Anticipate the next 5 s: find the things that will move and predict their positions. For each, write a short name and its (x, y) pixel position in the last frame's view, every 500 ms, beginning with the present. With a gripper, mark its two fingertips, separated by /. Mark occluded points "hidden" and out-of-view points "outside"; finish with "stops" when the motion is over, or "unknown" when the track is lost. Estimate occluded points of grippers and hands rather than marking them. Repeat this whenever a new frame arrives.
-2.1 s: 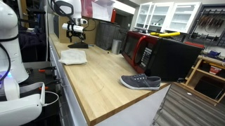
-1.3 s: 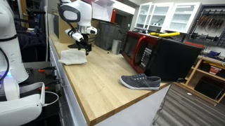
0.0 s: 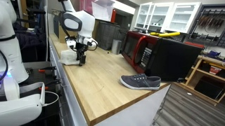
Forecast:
off-white cloth towel: (73, 57) (73, 58) (74, 59) (75, 60) (77, 60) (79, 57) (78, 53) (77, 53) (77, 54) (78, 56) (78, 57)
gripper: (81, 66)/(78, 61) (80, 65)/(79, 62) (81, 64)/(81, 63) (84, 63)/(84, 63) (88, 62)/(88, 62) (89, 53)/(89, 53) (82, 47)/(82, 47) (79, 46)/(79, 46) (80, 46)/(78, 47) (82, 44)/(76, 45) (84, 38)/(76, 38)

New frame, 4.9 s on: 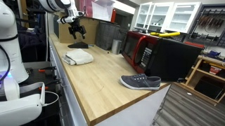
gripper: (84, 39)/(76, 39) (84, 39)/(76, 38) (80, 44)/(72, 41) (78, 49)/(76, 48) (78, 54)/(78, 54) (77, 57)/(77, 57) (77, 55)/(77, 55) (81, 51)/(81, 51) (83, 47)/(83, 47) (84, 53)/(84, 53) (87, 59)/(86, 59)

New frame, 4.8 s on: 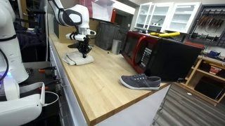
off-white cloth towel: (78, 58) (80, 59) (81, 59) (81, 58) (81, 58) (81, 58) (81, 58) (81, 58) (81, 58) (83, 58) (85, 58)
gripper: (85, 58)/(85, 58) (88, 58)/(88, 58) (89, 57)/(89, 57) (91, 58)/(91, 58) (95, 57)/(95, 57) (87, 53)/(87, 53) (77, 49)/(77, 49) (76, 48)/(76, 48) (77, 52)/(77, 52) (79, 59)/(78, 59) (83, 58)/(83, 58)

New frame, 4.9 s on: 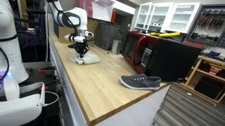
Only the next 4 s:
off-white cloth towel: (85, 58) (90, 58) (89, 56) stops
gripper: (82, 58)/(82, 58) (87, 58)/(87, 58) (86, 54)/(86, 54) (82, 50)/(82, 50) (77, 42)/(77, 42) (74, 35)/(72, 35) (77, 30)/(70, 28) (79, 23)/(72, 20) (79, 16)/(73, 14)

